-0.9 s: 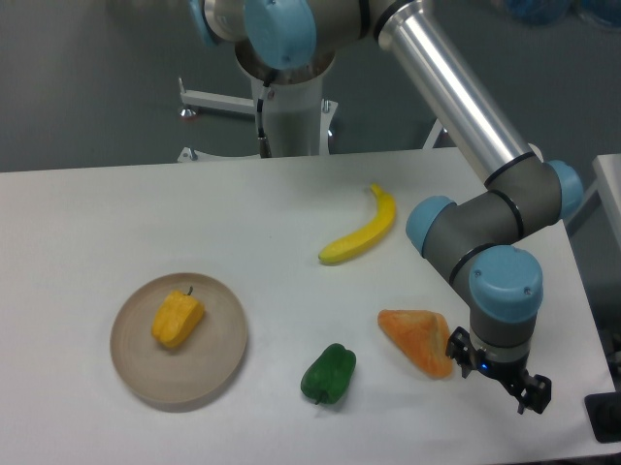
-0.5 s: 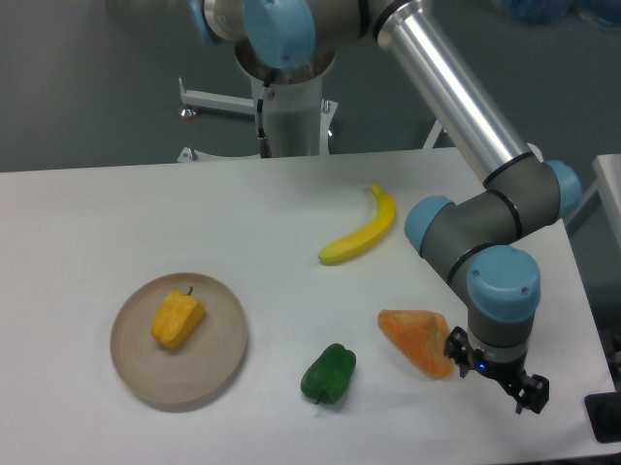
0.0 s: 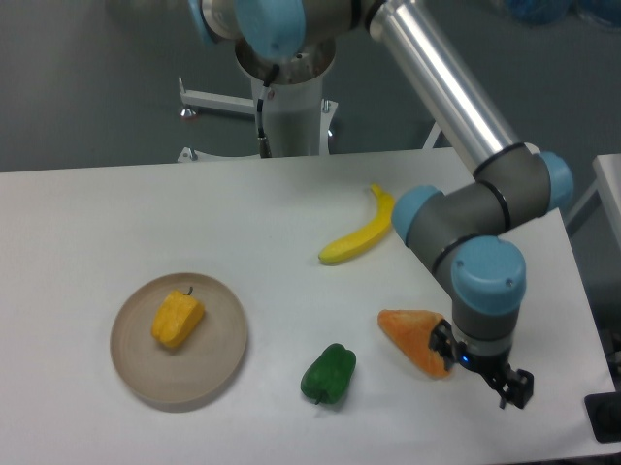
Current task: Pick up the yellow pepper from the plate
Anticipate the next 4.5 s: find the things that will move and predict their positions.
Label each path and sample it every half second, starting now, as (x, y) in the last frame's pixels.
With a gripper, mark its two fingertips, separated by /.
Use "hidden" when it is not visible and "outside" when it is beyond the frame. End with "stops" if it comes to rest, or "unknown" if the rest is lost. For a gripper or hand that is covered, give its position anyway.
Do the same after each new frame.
yellow pepper: (178, 319) (178, 319) (178, 319) (178, 319) (178, 319) (178, 319) (177, 319) (173, 319) (176, 321) (238, 323)
gripper: (504, 406)/(453, 372) (449, 341)/(402, 305) (329, 312)/(280, 285) (255, 309)/(205, 287) (219, 310)/(172, 288) (204, 310)/(158, 286) (199, 314)/(155, 290) (191, 313)/(163, 296) (186, 314)/(168, 302) (247, 317)/(227, 305)

